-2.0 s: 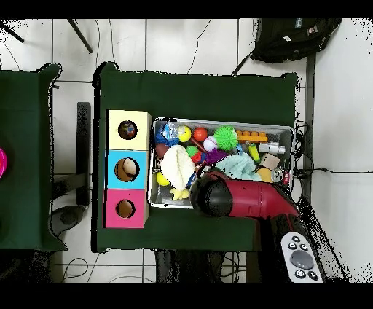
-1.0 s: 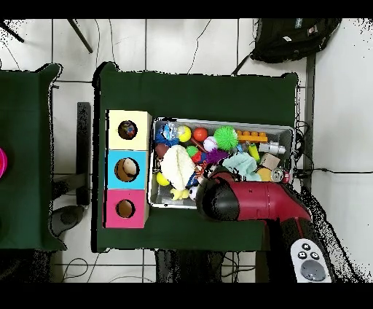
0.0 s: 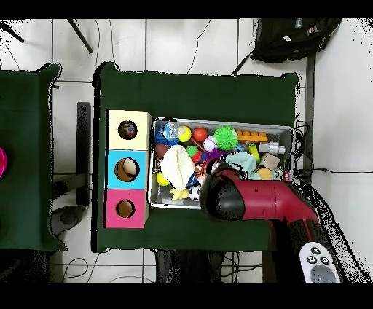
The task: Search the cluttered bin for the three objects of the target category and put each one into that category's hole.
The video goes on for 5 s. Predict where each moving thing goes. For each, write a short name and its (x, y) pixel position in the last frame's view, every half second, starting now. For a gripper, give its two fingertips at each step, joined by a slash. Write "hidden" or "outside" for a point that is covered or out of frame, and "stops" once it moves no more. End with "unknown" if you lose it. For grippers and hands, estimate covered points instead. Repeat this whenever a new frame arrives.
light blue cloth: (241, 167) (241, 165) (242, 162) (242, 160) (239, 156) (244, 152) (242, 153) (251, 152) (254, 157) (256, 156) (256, 152)
gripper: (228, 163)/(228, 163) (235, 156)/(235, 156) (236, 153)/(236, 153) (241, 152)/(241, 152) (251, 158)/(251, 158) (257, 155)/(257, 155) (258, 154)/(258, 154) (267, 156)/(267, 156) (272, 159)/(272, 159) stops

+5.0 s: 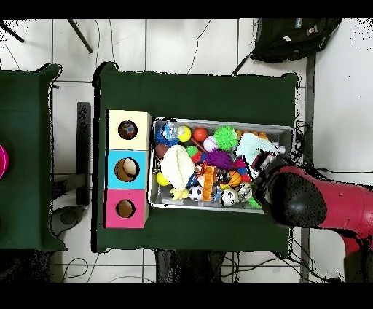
light blue cloth: (256, 153) (254, 150) (253, 147) (255, 147) (255, 145) (255, 143) (255, 140) stops
gripper: (274, 157)/(274, 157) (266, 156)/(266, 156) (258, 156)/(258, 156) (254, 151)/(254, 151) (254, 138)/(254, 138) (256, 130)/(256, 130) (249, 127)/(250, 127) (243, 124)/(254, 127) (242, 126)/(254, 129) (231, 134)/(243, 137) (223, 142)/(235, 144)

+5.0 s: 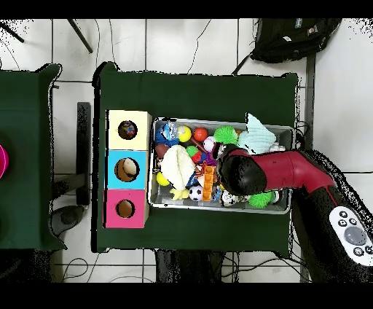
gripper: (222, 143)/(234, 146) (219, 149)/(231, 152) (214, 152)/(226, 155) (201, 160)/(213, 162) (197, 158)/(209, 161) (194, 157)/(205, 160) (186, 158)/(197, 161) (182, 161)/(193, 165) (180, 166)/(191, 169) (178, 168)/(189, 172) (182, 169)/(192, 173)

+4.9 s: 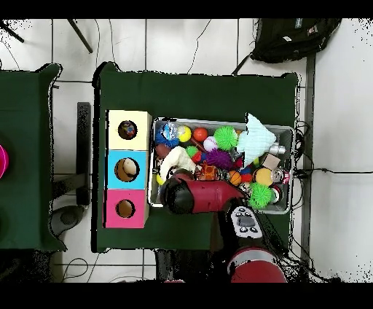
cream cloth: (178, 167) (178, 166) (178, 166) (179, 165) (188, 163) (197, 161) (205, 160) (215, 159) (222, 159) (226, 159) (235, 162)
gripper: (181, 169)/(191, 172) (189, 172)/(189, 172) (190, 172)/(190, 172) (192, 168)/(192, 168) (205, 166)/(205, 166) (218, 166)/(218, 166) (223, 164)/(223, 164) (234, 165)/(234, 165) (240, 167)/(240, 167) (242, 164)/(242, 164) (253, 168)/(253, 168)

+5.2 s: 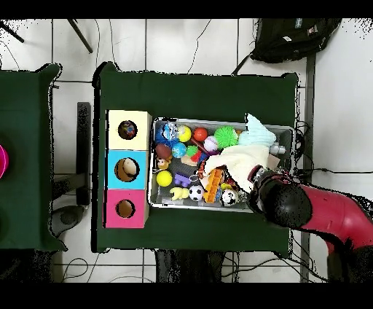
cream cloth: (242, 165) (260, 176) (273, 191) (270, 188) (261, 192) (241, 198) (220, 206) (204, 209) (198, 207) (194, 213) (188, 225)
gripper: (265, 173)/(265, 173) (287, 184)/(287, 184) (291, 201)/(291, 201) (286, 197)/(286, 197) (273, 203)/(273, 203) (250, 213)/(250, 213) (223, 225)/(223, 225) (203, 229)/(203, 229) (194, 225)/(194, 225) (188, 232)/(188, 232) (183, 239)/(183, 239)

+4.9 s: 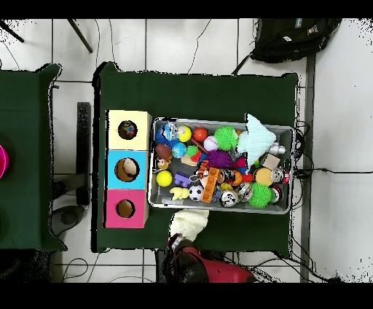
gripper: (184, 237)/(184, 237) (183, 239)/(183, 239) (183, 239)/(183, 239) (187, 237)/(187, 237) (193, 236)/(193, 236) (194, 230)/(203, 237) (196, 226)/(205, 233) (199, 220)/(207, 227) (197, 215)/(206, 223) (193, 209)/(201, 217) (186, 194)/(194, 202)

